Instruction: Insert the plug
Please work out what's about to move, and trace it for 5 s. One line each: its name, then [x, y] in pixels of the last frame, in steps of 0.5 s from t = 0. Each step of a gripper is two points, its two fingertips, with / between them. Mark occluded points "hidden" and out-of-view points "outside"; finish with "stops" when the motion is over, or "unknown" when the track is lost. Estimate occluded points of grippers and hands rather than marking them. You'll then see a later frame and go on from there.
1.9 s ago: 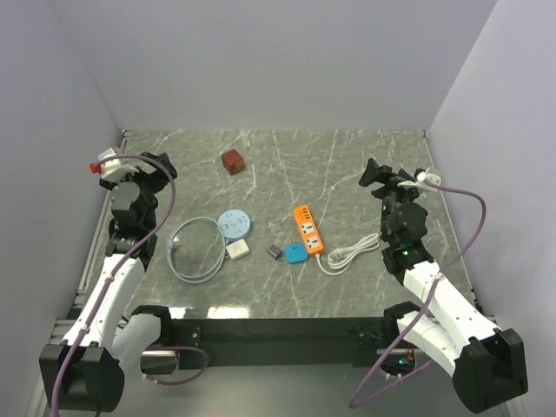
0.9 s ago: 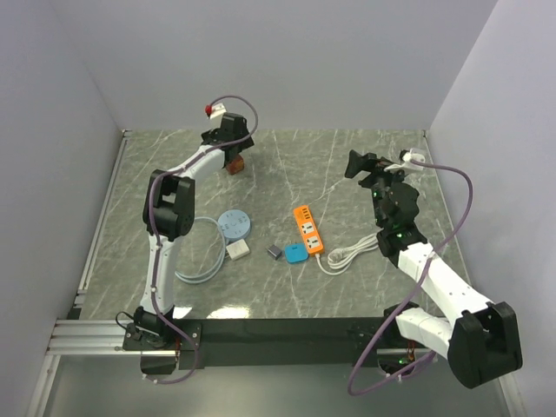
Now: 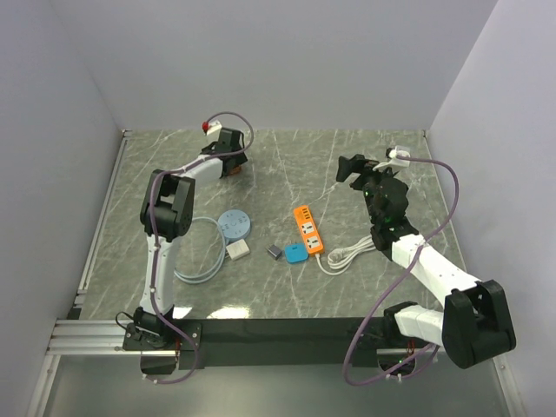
red cube plug adapter: [232, 163] [237, 169] [249, 189] [259, 197] [264, 200] [265, 202] [266, 202] [268, 202] hidden hidden [284, 164]
robot's left gripper: [221, 168]/[238, 159] [230, 171]/[246, 164] [244, 188]/[258, 181] [251, 196]/[267, 191] [255, 199]/[273, 194] [247, 202]/[273, 196] [208, 185]/[232, 174] [205, 172]/[228, 161] [203, 173]/[226, 162] [202, 171]/[225, 161] [209, 168]/[232, 165]
robot's right gripper: [342, 157]/[368, 161] [311, 162]/[338, 158] [299, 179]/[324, 175] [308, 181]/[334, 178] [312, 182]/[339, 180] [303, 189]/[329, 187] [269, 196]/[294, 190] [257, 203]/[281, 200] [252, 202]/[276, 199] [255, 201]/[272, 199] [279, 170]/[294, 165]

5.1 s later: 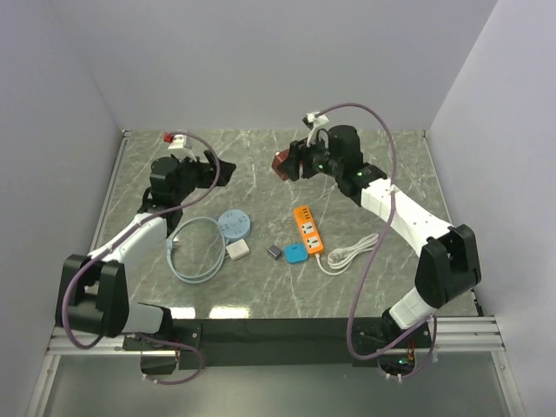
red cube plug adapter: [284, 164] [280, 207] [280, 212] [278, 215] [276, 220] [278, 217] [279, 214] [274, 213] [273, 209] stops
robot's left gripper: [211, 165]/[234, 165] [237, 174]/[249, 192] [256, 191]/[263, 215] [267, 196]/[271, 221] [272, 203]/[274, 226] [276, 208]/[277, 224] [276, 204]/[277, 220] [271, 202]/[271, 220] [269, 197]/[271, 216] [272, 197]/[275, 215] [273, 198]/[275, 215]
robot's right gripper: [278, 168]/[292, 161] [279, 213]/[281, 200] [279, 218]/[279, 204] [276, 220]/[276, 208] [276, 226]/[273, 212] [277, 225]/[275, 211] [287, 218]/[285, 195] [292, 213]/[289, 187] [290, 211]/[284, 195] [285, 223]/[280, 194] [279, 221]/[276, 199]

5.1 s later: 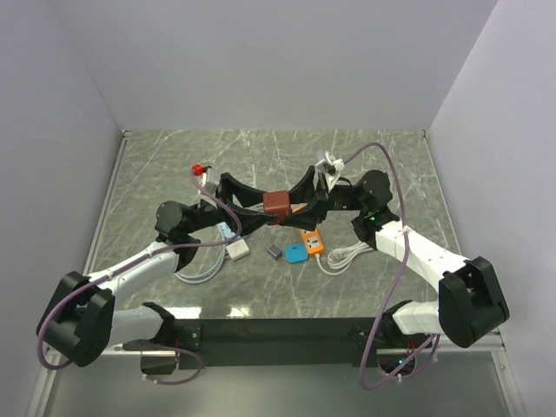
red cube plug adapter: [276, 208] [276, 194] [277, 182] [274, 184] [265, 188] [246, 198] [247, 208] stops
robot's left gripper: [273, 197]/[276, 214] [238, 174]/[251, 198] [219, 175]/[239, 182] [211, 178]/[232, 178] [212, 197]/[232, 194] [198, 212]/[219, 205] [201, 214]/[219, 207] [204, 218]/[220, 212] [208, 223]/[222, 218] [210, 221]/[223, 216] [216, 221]/[228, 217]
robot's right gripper: [278, 220]/[276, 202] [277, 206]/[281, 189] [274, 192]/[283, 180] [275, 190]/[288, 182] [262, 197]/[275, 188] [242, 203]/[255, 194] [243, 216]/[258, 207] [242, 218]/[256, 210] stops

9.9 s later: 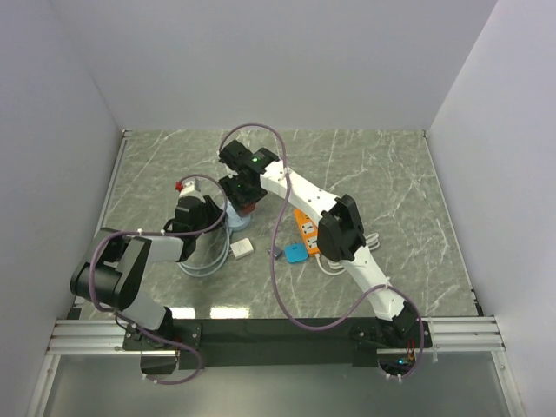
red cube plug adapter: [243, 204] [258, 208] [275, 212] [280, 211] stops
round light-blue power socket: [235, 215] [249, 219] [265, 224] stops
white square adapter: [242, 248] [250, 249] [261, 252] [266, 254] stops
robot's left gripper: [219, 216]/[226, 214] [233, 216]/[238, 215] [250, 222]/[255, 223] stops
robot's right gripper: [237, 214]/[253, 205] [251, 218]/[267, 209] [269, 224]/[285, 215] [272, 222]/[288, 213] [272, 222]/[288, 214] [272, 223]/[288, 214] [272, 224]/[288, 216] [271, 224]/[287, 216] [272, 225]/[287, 217] [271, 223]/[287, 215] [265, 221]/[285, 212]

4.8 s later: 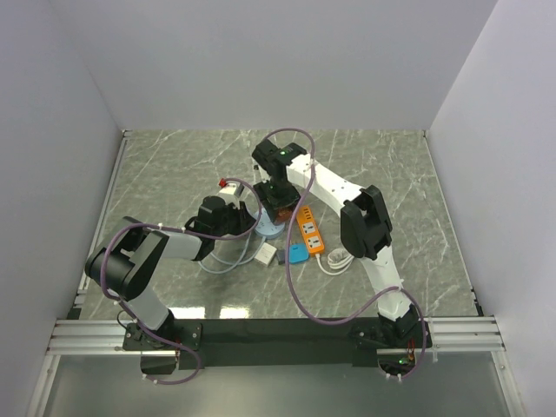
red cube plug adapter: [281, 211] [279, 212] [282, 216] [286, 221] [289, 227] [289, 227] [290, 227] [291, 227] [293, 226] [296, 224] [297, 224]
round light-blue power socket: [269, 223] [270, 224] [274, 228] [279, 233] [282, 236] [282, 236] [282, 236] [283, 236] [284, 235] stops
white square adapter: [266, 254] [268, 256] [269, 259] [270, 262] stops
small dark-grey charger: [281, 256] [282, 261] [283, 264] [284, 268] stops
robot's left gripper: [254, 222]/[257, 222] [256, 223]/[259, 224] [258, 225]/[261, 226] [265, 231]/[267, 232] stops
robot's right gripper: [271, 223]/[287, 215] [258, 220]/[280, 210] [255, 214]/[277, 204] [260, 208]/[285, 198] [282, 206]/[310, 200] [276, 218]/[304, 213] [276, 224]/[302, 218] [281, 226]/[301, 222] [284, 223]/[304, 219] stops

